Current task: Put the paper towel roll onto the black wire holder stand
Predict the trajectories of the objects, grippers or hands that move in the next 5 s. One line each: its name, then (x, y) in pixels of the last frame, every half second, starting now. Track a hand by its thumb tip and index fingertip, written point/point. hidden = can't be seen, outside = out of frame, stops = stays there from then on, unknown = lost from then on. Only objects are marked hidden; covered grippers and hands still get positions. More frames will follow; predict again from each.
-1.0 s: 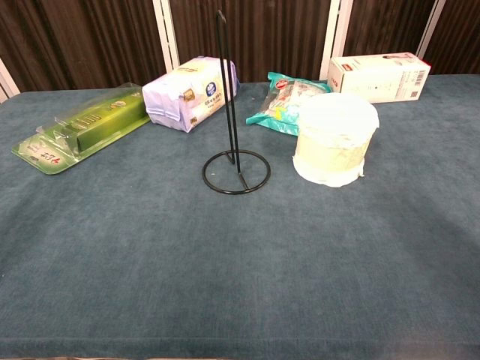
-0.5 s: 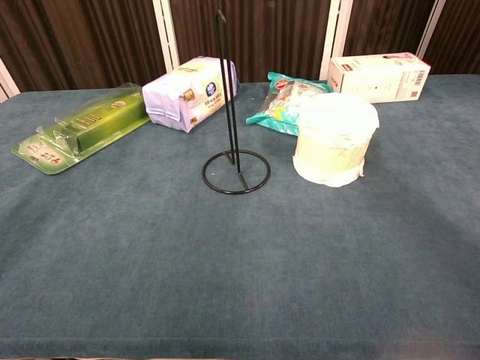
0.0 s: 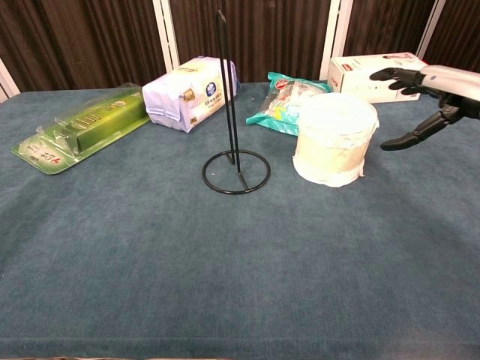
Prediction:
white paper towel roll: (335, 139) (334, 139) (333, 129) (334, 75) (303, 21) (241, 0) (224, 4) (231, 22) (234, 74) (232, 144) (233, 146)
five-fingered robot hand: (382, 146)/(371, 77) (359, 144)/(353, 85) (348, 135)/(346, 87) (353, 78)/(352, 29) outside outside outside (242, 5)/(247, 0) (261, 16)/(263, 0) (347, 81)/(330, 27) (450, 165)/(409, 68)

